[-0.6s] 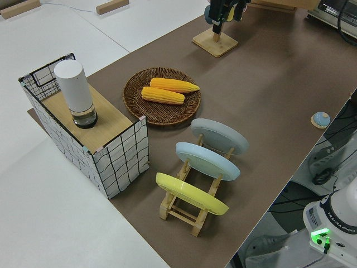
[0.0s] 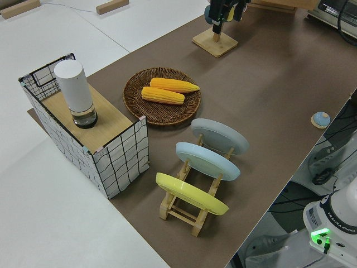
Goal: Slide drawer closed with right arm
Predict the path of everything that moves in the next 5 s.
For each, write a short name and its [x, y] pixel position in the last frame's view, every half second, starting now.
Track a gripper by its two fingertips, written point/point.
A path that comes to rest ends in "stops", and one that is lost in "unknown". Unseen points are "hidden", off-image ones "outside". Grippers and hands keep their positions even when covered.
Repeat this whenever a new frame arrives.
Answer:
robot gripper: outside outside outside outside outside outside outside [295, 8]/[297, 8] [291, 8]/[294, 9] [287, 9]/[289, 9] outside

